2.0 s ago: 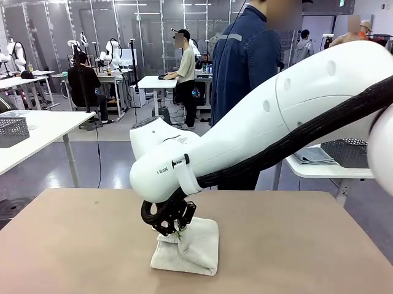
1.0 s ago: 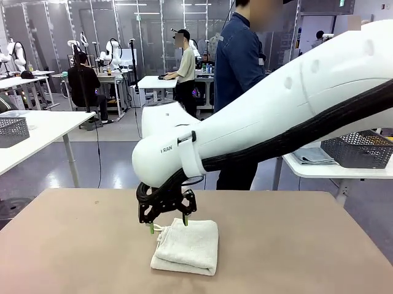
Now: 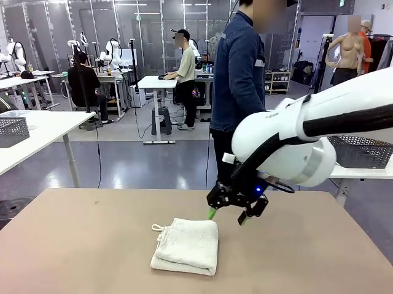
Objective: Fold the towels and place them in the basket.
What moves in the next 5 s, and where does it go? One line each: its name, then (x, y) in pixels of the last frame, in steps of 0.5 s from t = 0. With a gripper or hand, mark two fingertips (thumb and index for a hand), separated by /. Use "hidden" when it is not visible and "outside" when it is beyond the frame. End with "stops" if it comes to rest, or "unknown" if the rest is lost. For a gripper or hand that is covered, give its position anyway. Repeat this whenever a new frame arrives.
hand on the left: outside outside outside outside outside outside outside (253, 153)/(249, 160) (251, 157)/(246, 164) (249, 159)/(244, 166) outside
robot's right gripper: (238, 224)/(209, 217) (242, 229)/(215, 220) (241, 229)/(214, 220) (241, 229)/(214, 220) (241, 229)/(214, 220) (240, 233)/(215, 221) (228, 240)/(207, 225) (221, 252)/(201, 236) (205, 246)/(203, 244) (203, 243)/(201, 241) (203, 241)/(201, 240)

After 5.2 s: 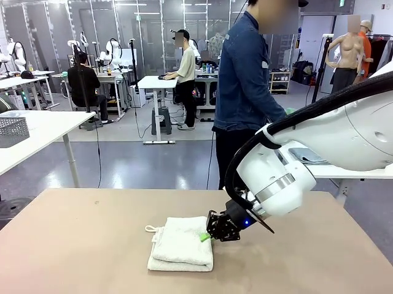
white towel: (182, 244) (182, 244) (206, 242) (275, 240) (322, 238) (328, 239) (328, 243) stops
green towel: hidden hidden hidden hidden hidden hidden (274, 118) (274, 118) (274, 116) (272, 114) (273, 88)
blue-gray towel: hidden hidden hidden (301, 139) (303, 145) (309, 151) stops
hand on the left: outside outside outside (317, 133)/(314, 140) (324, 138)/(322, 145) (326, 151)/(329, 159) (287, 156)/(285, 163) (268, 156)/(263, 163) (268, 155)/(263, 161) (259, 162)/(252, 168) (263, 155)/(258, 160)
hand on the right: outside outside outside outside outside outside outside (266, 109)/(271, 108) (264, 106)/(269, 106) (260, 102)/(264, 102) (273, 69)/(277, 66)
robot's right gripper: (203, 241)/(202, 240) (203, 242)/(202, 240) (227, 237)/(226, 236) (292, 233)/(290, 232) (339, 230)/(337, 230) (352, 232)/(338, 230) (357, 230)/(338, 228) (362, 227)/(336, 223) (363, 227)/(336, 224) (363, 227)/(336, 224) (383, 200)/(355, 200)

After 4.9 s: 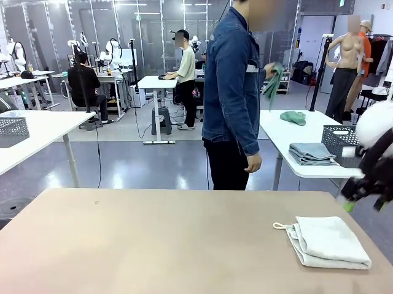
green towel: (273, 84) (273, 102) (259, 116) (237, 127) (212, 139) (187, 151) (180, 178) (177, 209) (174, 240) stops
hand on the left: (259, 167)/(252, 171) (280, 109)/(282, 116) (262, 105)/(266, 112) (217, 138)/(218, 144) (180, 133)/(182, 143) (143, 128)/(146, 141) (137, 146)/(138, 160) (138, 170)/(138, 184) (140, 194)/(138, 208) (151, 171)/(155, 181) (145, 186)/(142, 193)
hand on the right: (272, 69)/(276, 66) (276, 69)/(282, 67) (264, 75)/(269, 77) (240, 86)/(243, 92) (232, 106)/(233, 116) (224, 125)/(222, 139) (221, 149)/(220, 162) (218, 173)/(221, 185) (216, 198)/(222, 208) (246, 170)/(258, 175) (237, 148)/(241, 153)
robot's right gripper: (373, 212)/(346, 211) outside/(386, 151) outside outside stops

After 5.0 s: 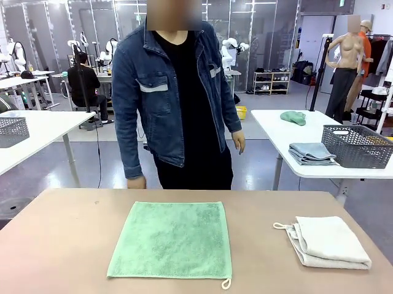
green towel: (294, 117) (294, 117) hidden hidden (290, 94) (278, 97) (276, 108) (288, 106) (299, 104) (303, 108) (296, 120)
hand on the left: (145, 186)/(142, 193) (190, 186)/(188, 193) (244, 161)/(240, 167) (243, 160)/(238, 165) outside outside (284, 84)/(287, 90) (299, 80)/(301, 87) (313, 76)/(316, 84) (316, 83)/(318, 91) (301, 104)/(301, 112)
hand on the right: (237, 148)/(241, 153) (253, 128)/(257, 134) outside outside (290, 78)/(295, 76) (276, 72)/(283, 70) (270, 83)/(275, 83) (281, 79)/(288, 78) (292, 75)/(301, 74) (299, 73)/(308, 71) outside
robot's left gripper: outside outside (47, 209)/(56, 166) (56, 220)/(66, 182) (61, 225)/(72, 188) (81, 259)/(93, 224) (99, 272)/(109, 240) (105, 280)/(112, 250) (108, 288)/(115, 258) (108, 288)/(115, 258) outside/(115, 265)
robot's right gripper: outside outside/(390, 166) (315, 178)/(318, 216) (291, 198)/(303, 239) (284, 202)/(295, 243) (246, 236)/(251, 274) (230, 251)/(232, 287) (229, 263)/outside (232, 266)/outside (231, 264)/outside (229, 262)/(230, 292)

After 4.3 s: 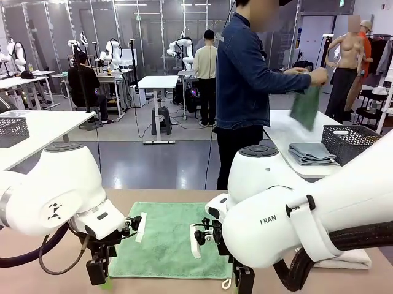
green towel: (306, 103) (299, 115) (292, 127) (291, 131) (293, 131) (294, 131) (293, 131) (291, 130) (290, 125) stops
hand on the left: (322, 74)/(325, 82) (307, 95)/(308, 104) (292, 116)/(291, 125) (297, 123)/(295, 131) (310, 123)/(307, 130) (314, 128)/(312, 135) (304, 131)/(303, 138) (292, 131)/(290, 139) outside outside outside
hand on the right: (299, 73)/(308, 71) outside outside outside outside outside outside (281, 119)/(287, 121) (285, 115)/(291, 117) (289, 110)/(295, 113) (291, 118)/(298, 120)
robot's left gripper: (107, 287)/(114, 257) (108, 292)/(116, 262) outside/(114, 265) (109, 289)/(115, 262) (114, 283)/(116, 272) (115, 276)/(116, 275) (116, 276)/(116, 275) (115, 272)/(115, 271) (114, 252)/(114, 251) (115, 279)/(121, 261) (121, 280)/(127, 263)
robot's right gripper: (233, 266)/outside (229, 262)/(230, 292) (227, 263)/(227, 292) (225, 264)/(225, 293) (227, 262)/(226, 290) (225, 267)/(224, 282) (225, 272)/(224, 275) (225, 270)/(225, 273) (228, 250)/(228, 253) stops

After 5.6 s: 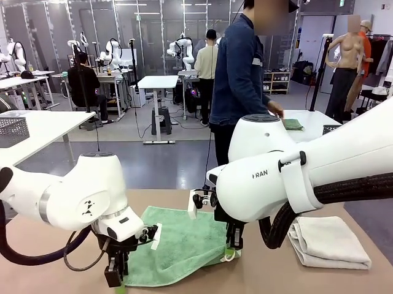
green towel: (287, 124) (287, 124) (287, 126) (289, 126) (305, 124) hidden (314, 149) (315, 151) (313, 151) (313, 151) hidden
hand on the left: (281, 113)/(283, 119) (291, 120)/(291, 126) (295, 125)/(293, 132) (295, 125)/(296, 131) (303, 122)/(306, 127) outside (327, 149)/(322, 155) (323, 151)/(318, 157) outside outside outside
robot's left gripper: (121, 293)/(126, 275) (121, 285)/(123, 277) (122, 280)/(123, 277) (119, 261)/(120, 258) (121, 249)/(122, 245) (125, 234)/(126, 231) (126, 224)/(127, 222) (133, 228)/(133, 226) (132, 229)/(133, 219) (133, 226)/(133, 211) (122, 226)/(114, 212)
robot's right gripper: (229, 251)/(229, 254) (229, 251)/(229, 254) (228, 251)/(228, 254) (228, 244)/(228, 246) (229, 236)/(229, 239) (227, 217)/(226, 219) (226, 214)/(226, 216) (228, 216)/(228, 218) (226, 211)/(225, 222) (228, 203)/(227, 219) (244, 199)/(230, 217)

